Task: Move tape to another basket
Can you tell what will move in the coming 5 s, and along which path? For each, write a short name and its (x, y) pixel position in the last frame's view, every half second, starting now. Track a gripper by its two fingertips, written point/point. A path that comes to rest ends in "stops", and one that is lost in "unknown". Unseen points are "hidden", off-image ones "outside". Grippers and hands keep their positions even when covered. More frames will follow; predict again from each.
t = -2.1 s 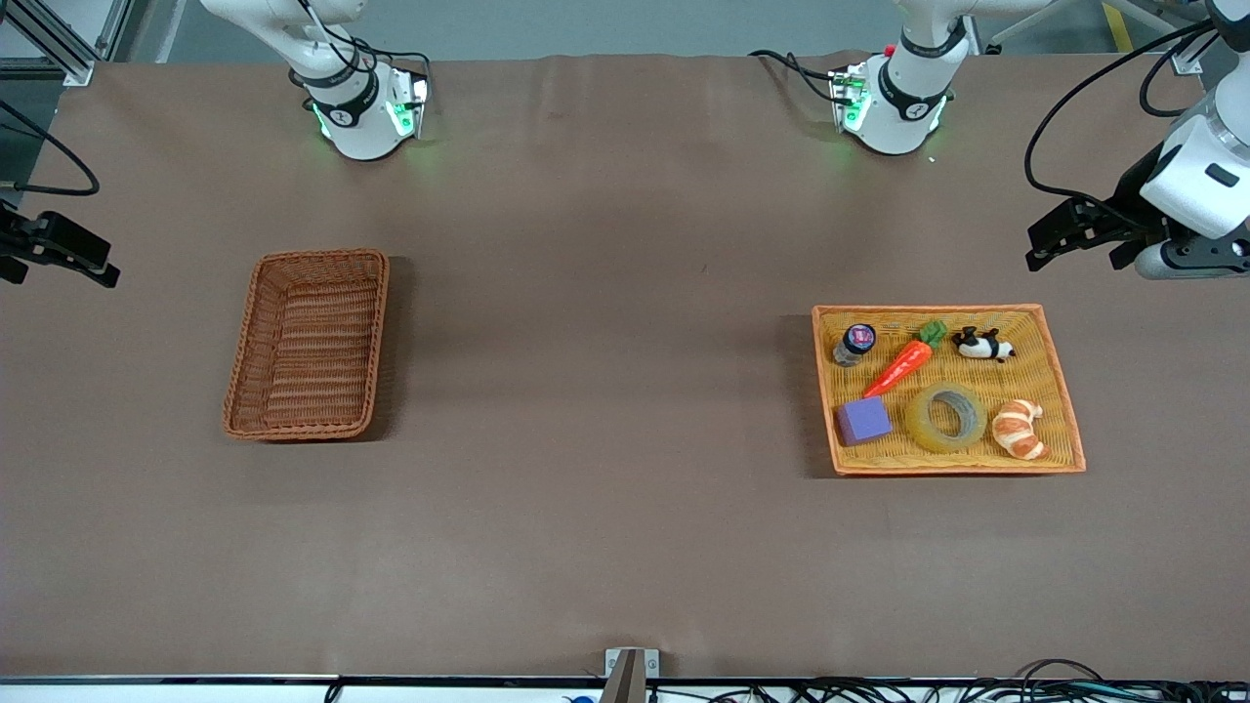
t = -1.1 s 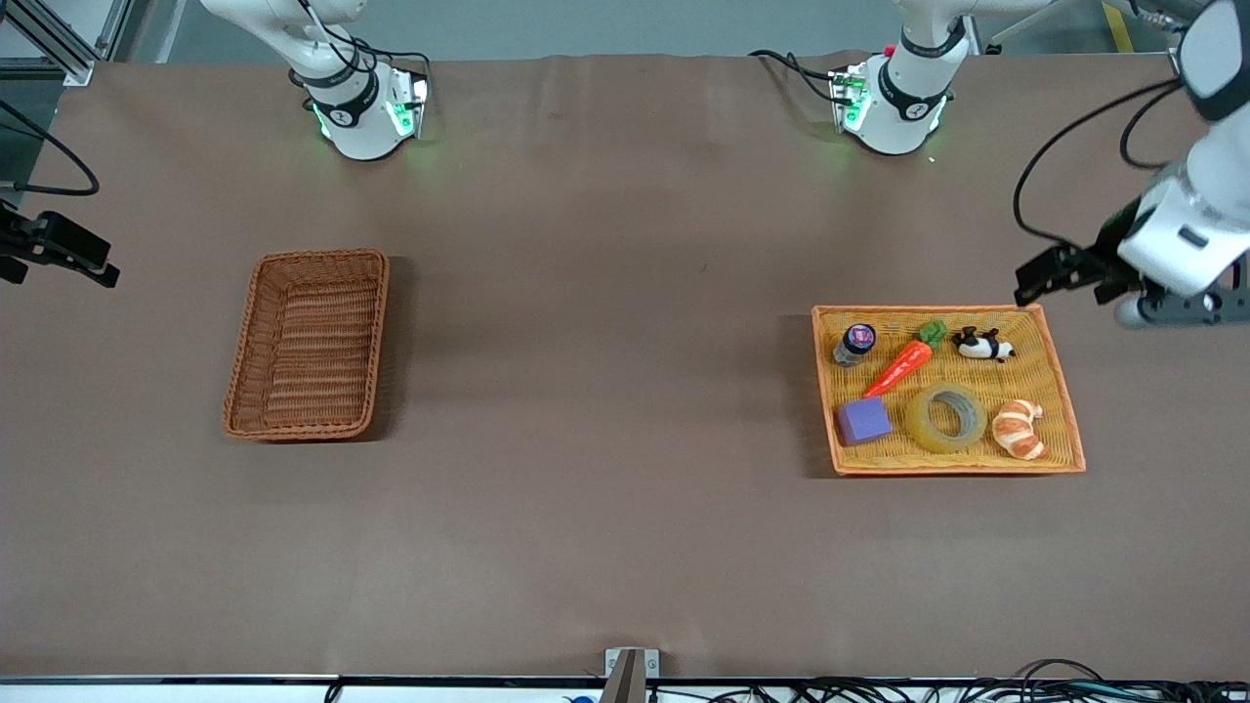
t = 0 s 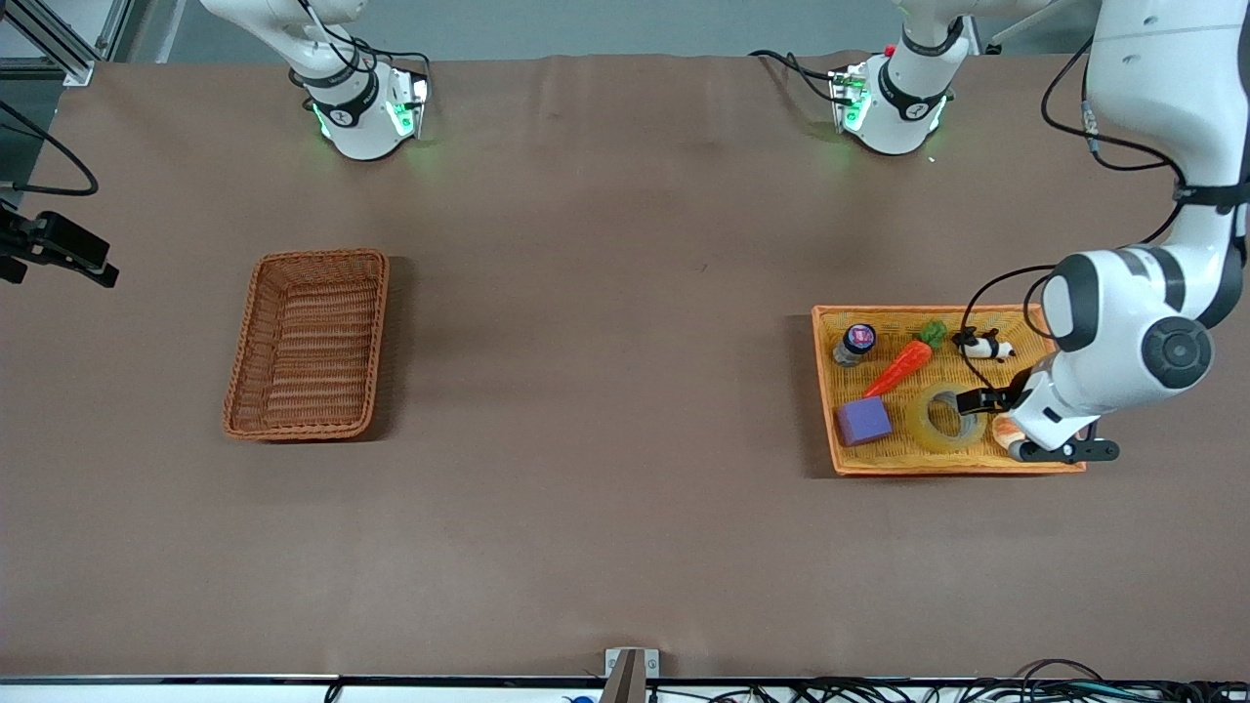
yellowish tape roll: (945, 418) (945, 418) (946, 418) (968, 423) (929, 396) (813, 369) (712, 359) (611, 350) (562, 347) stops
robot's left gripper: (964, 409)/(1019, 408) (947, 411)/(996, 410) (948, 410)/(976, 409) (983, 423)/(995, 422) (987, 393)/(1001, 393) (792, 352)/(807, 353) (632, 323)/(645, 325) (578, 347)/(589, 349) (578, 349)/(593, 352) (567, 344)/(622, 353) (732, 373)/(804, 376)
robot's right gripper: (26, 276)/(111, 280) (25, 276)/(111, 280) (24, 275)/(109, 280) (23, 275)/(109, 280) (23, 275)/(108, 280) (24, 274)/(109, 279) (23, 274)/(109, 279) (23, 274)/(108, 279) (24, 275)/(109, 280) (61, 297)/(143, 299) (271, 338)/(341, 339)

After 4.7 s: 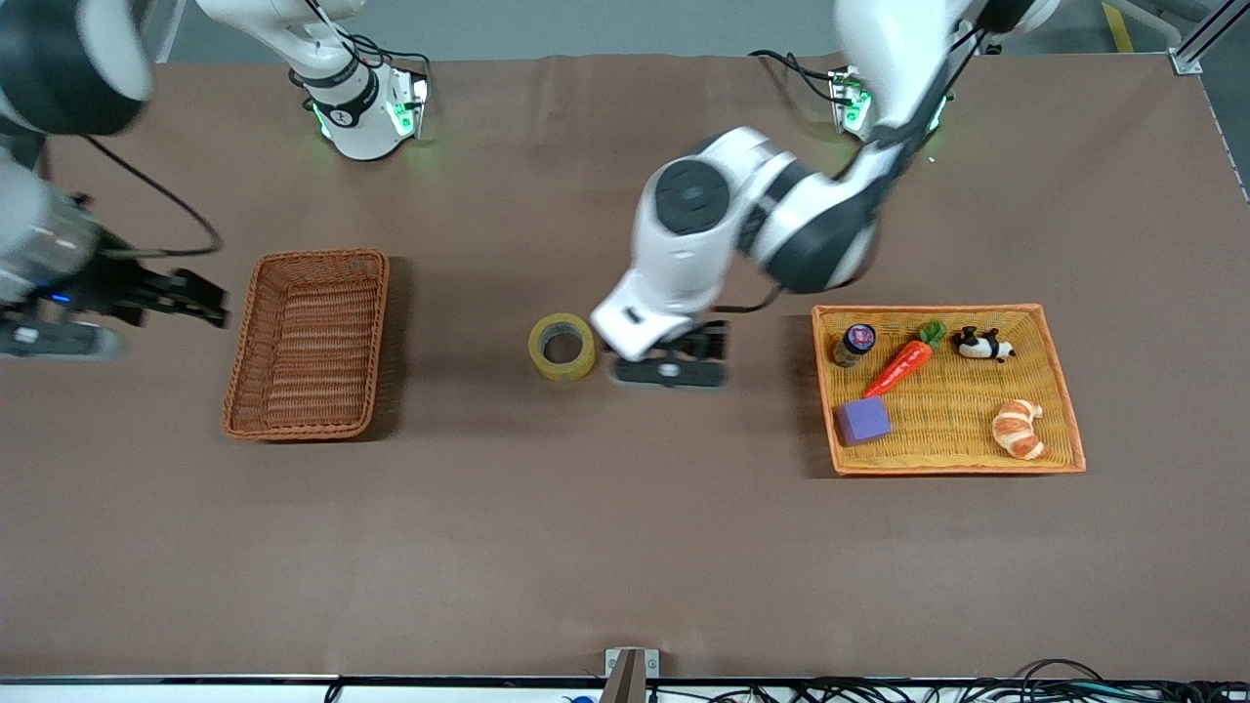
yellowish tape roll: (562, 348) (562, 348) (562, 348) (562, 348) (562, 348) (562, 348) (520, 350) (432, 356) (343, 362) (299, 362) (301, 354)
robot's left gripper: (632, 359)/(697, 363) (826, 371)/(902, 369) (949, 357)/(1026, 355) (974, 306)/(1049, 303) (991, 311)/(1065, 306) (1007, 315)/(1082, 309) (997, 309)/(1074, 306) (993, 306)/(1072, 306) (995, 307)/(1074, 306) (990, 295)/(1071, 296) (985, 300)/(1064, 300)
robot's right gripper: (151, 320)/(228, 321) (369, 344)/(432, 342) (487, 334)/(542, 330) (509, 345)/(560, 342) (518, 348)/(567, 344) (520, 351)/(559, 349) (539, 349)/(551, 349) (510, 357)/(522, 359) (322, 363)/(336, 366) (254, 369)/(267, 369) (271, 356)/(284, 356)

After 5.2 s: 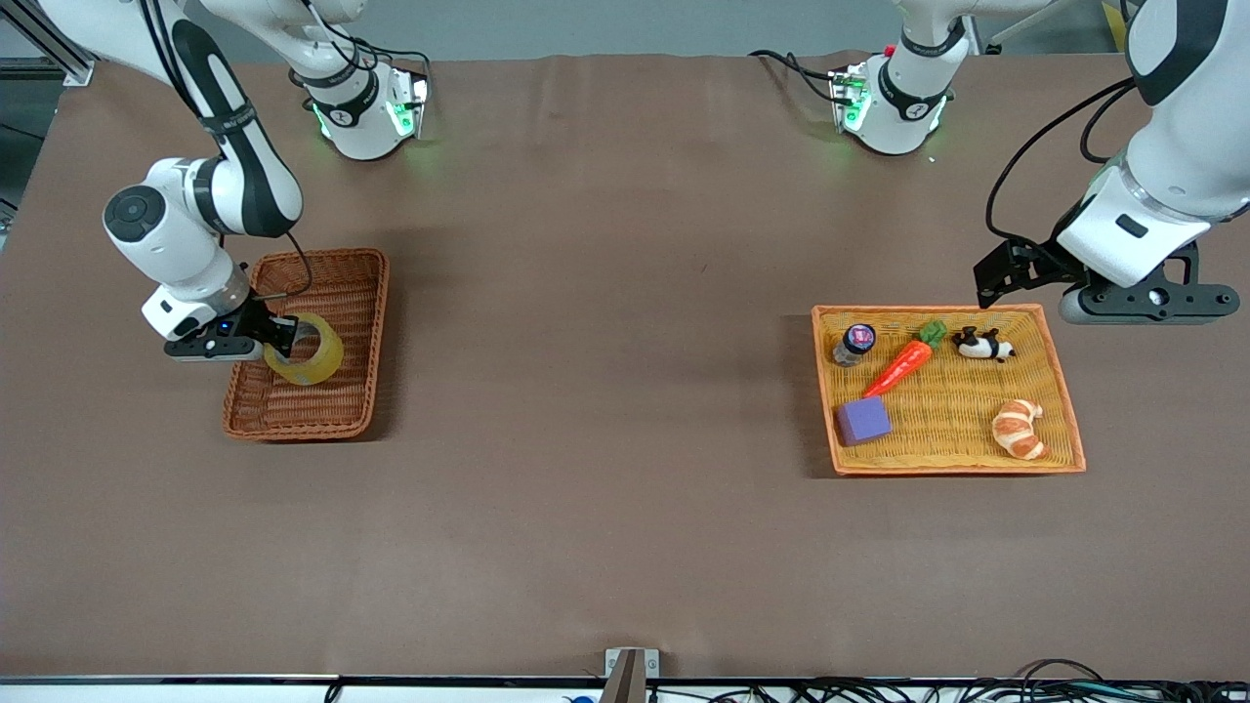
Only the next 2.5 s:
robot's right gripper: (272, 353)/(284, 352) (281, 351)/(305, 349) (225, 356)/(281, 352) (134, 323)/(204, 324) (73, 259)/(152, 262) (5, 221)/(93, 227)

